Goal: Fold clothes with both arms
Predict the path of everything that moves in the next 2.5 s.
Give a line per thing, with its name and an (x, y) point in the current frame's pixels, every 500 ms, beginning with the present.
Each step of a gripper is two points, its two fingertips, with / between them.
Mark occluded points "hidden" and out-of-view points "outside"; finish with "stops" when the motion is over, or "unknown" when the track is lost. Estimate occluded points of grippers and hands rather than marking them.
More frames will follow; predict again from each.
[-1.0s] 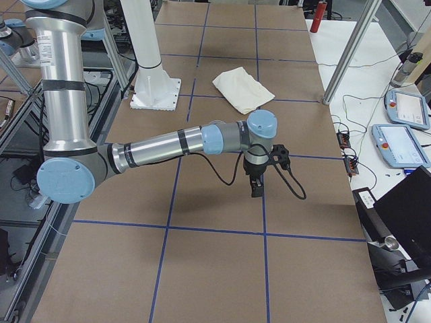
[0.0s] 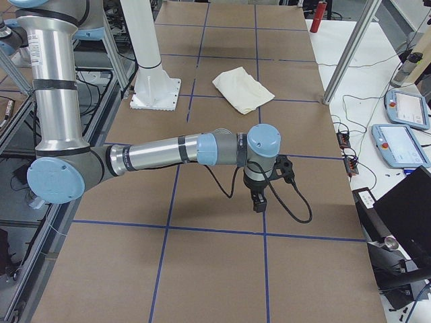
robot's left gripper: outside outside outside/(239, 1) stops
robot's right gripper: (248, 188)/(255, 211) (236, 201)/(238, 225) (232, 204)/(232, 229) (228, 206)/(227, 231) (229, 203)/(229, 228) (229, 203)/(229, 227)

